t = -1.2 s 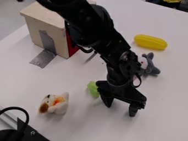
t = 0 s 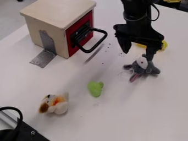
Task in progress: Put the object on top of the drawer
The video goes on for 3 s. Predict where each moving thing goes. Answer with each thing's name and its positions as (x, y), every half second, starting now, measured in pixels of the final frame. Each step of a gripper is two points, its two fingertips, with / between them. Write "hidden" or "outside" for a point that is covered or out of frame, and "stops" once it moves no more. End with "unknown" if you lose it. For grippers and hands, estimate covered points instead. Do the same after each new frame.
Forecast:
gray plush bunny: (143, 67) (143, 67) (146, 67) (121, 32) (99, 20) (78, 14) (56, 9)
black robot gripper: (126, 53)/(149, 61) (131, 60)/(152, 67) (138, 64)/(153, 71) (114, 29)/(130, 34) (90, 17)/(108, 21) (67, 12)/(86, 16) (43, 6)/(65, 10)

